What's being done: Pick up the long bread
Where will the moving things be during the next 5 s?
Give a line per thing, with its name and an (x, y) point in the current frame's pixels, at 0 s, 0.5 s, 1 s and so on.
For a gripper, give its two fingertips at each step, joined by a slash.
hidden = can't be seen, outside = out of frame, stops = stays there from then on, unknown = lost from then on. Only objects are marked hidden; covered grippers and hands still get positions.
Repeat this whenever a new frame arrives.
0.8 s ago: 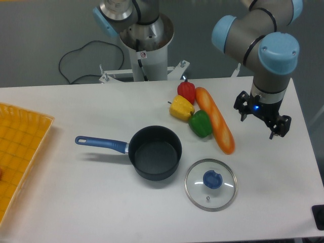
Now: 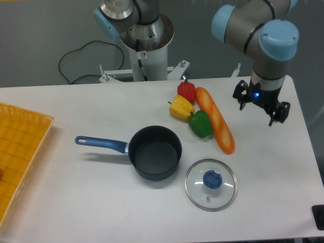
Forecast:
gripper: (270, 127)/(243, 112) (261, 108)/(234, 98) (249, 108)/(222, 102) (242, 116)/(217, 113) (241, 120)/(216, 117) (244, 123)/(219, 122) (242, 131)/(218, 133) (241, 135)/(217, 139) (238, 137)/(218, 140) (236, 137)/(219, 140) (232, 142)/(223, 144)

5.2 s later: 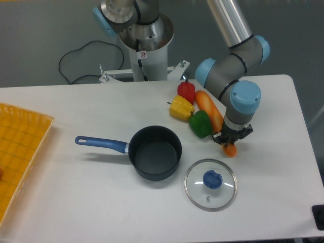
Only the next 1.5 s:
long bread: (216, 123) (219, 126) (224, 127) (224, 127)
gripper: (231, 143)/(225, 144) (235, 144)/(230, 146) (244, 143)/(238, 145) (239, 140)/(232, 141)

